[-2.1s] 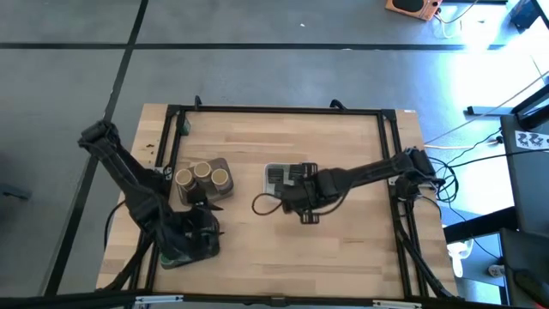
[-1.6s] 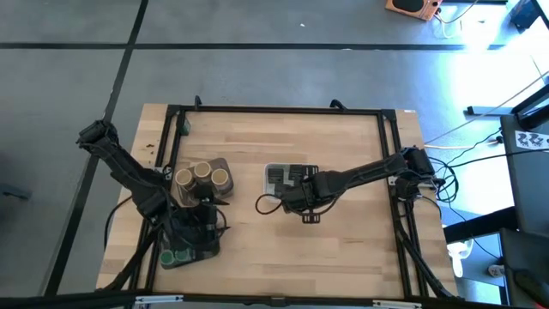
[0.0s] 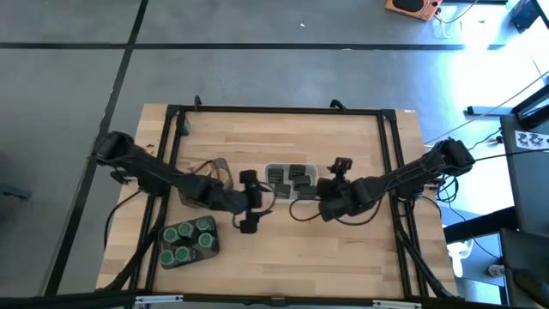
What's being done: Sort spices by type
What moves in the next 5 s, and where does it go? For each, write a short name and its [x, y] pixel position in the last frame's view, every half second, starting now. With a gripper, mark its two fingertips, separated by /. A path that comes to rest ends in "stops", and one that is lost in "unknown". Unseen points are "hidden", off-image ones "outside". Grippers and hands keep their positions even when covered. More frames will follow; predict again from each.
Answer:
dark green spice box: [282, 191] [282, 191] [282, 190] [280, 187] [278, 184] [277, 181] stops
robot's left gripper: [271, 192]/[272, 210] [284, 203]/[284, 205] [286, 194]/[286, 195] [283, 191]/[283, 191] [283, 195]/[283, 195] [281, 188]/[281, 188] [279, 188]/[279, 188] [243, 147]/[244, 148] [220, 116]/[229, 124] [192, 107]/[208, 113] [184, 112]/[200, 117]
robot's right gripper: [323, 182]/[327, 168] [324, 179]/[328, 169] [324, 178]/[328, 167] [322, 177]/[326, 166] [322, 177]/[326, 167] [321, 177]/[326, 167] [321, 177]/[325, 167] [320, 176]/[324, 166] [328, 165]/[331, 155] [334, 159]/[339, 150] [328, 164]/[332, 154]

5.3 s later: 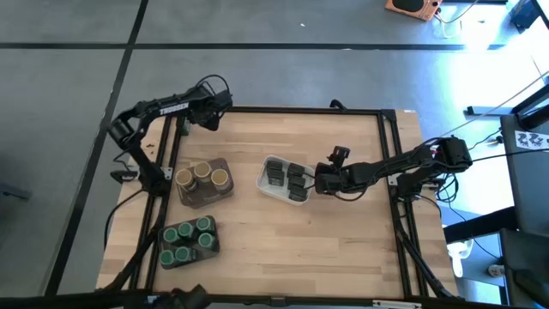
dark green spice box: [184, 127] [184, 127] [186, 127] [191, 128] [196, 129] [203, 129] [207, 128] hidden hidden hidden hidden
robot's left gripper: [180, 114]/[196, 120] [175, 115]/[190, 121] [174, 115]/[189, 119] [176, 120]/[190, 125] [188, 126]/[203, 132] [201, 128]/[206, 130] [216, 122]/[220, 125] [259, 135]/[262, 142] [279, 174]/[279, 182] [280, 185]/[279, 193] [276, 181]/[275, 188]
robot's right gripper: [324, 168]/[328, 157] [324, 168]/[327, 157] [322, 167]/[326, 157] [321, 170]/[324, 159] [321, 170]/[324, 159] [321, 170]/[324, 159] [320, 170]/[324, 159] [319, 171]/[322, 160] [314, 178]/[317, 167] stops

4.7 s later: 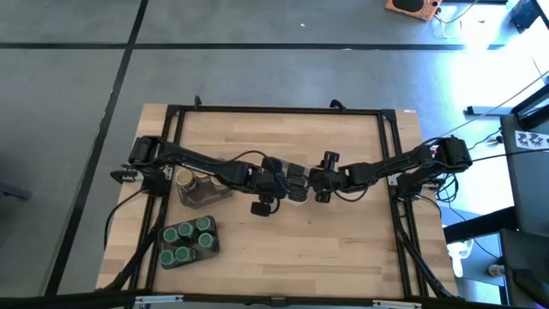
robot's left gripper: [280, 184]/[278, 192] [275, 178]/[274, 187] [277, 176]/[275, 190] [270, 172]/[269, 184] [257, 170]/[257, 173] [238, 163]/[238, 163] [229, 166]/[229, 166] [218, 170]/[218, 170] stops
robot's right gripper: [314, 178]/[316, 167] [313, 178]/[316, 167] [312, 178]/[315, 167] [323, 180]/[324, 169] [338, 173]/[340, 160] [349, 163]/[353, 152] [352, 156]/[352, 156] [352, 155]/[353, 154] [350, 159]/[351, 158] [351, 161]/[351, 160] [346, 171]/[346, 170]

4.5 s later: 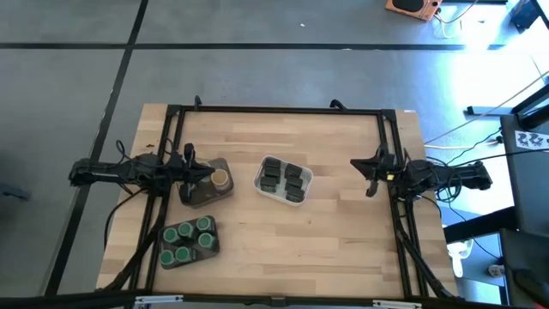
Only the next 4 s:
robot's right gripper: [351, 161]/[351, 160] [346, 171]/[346, 170] stops

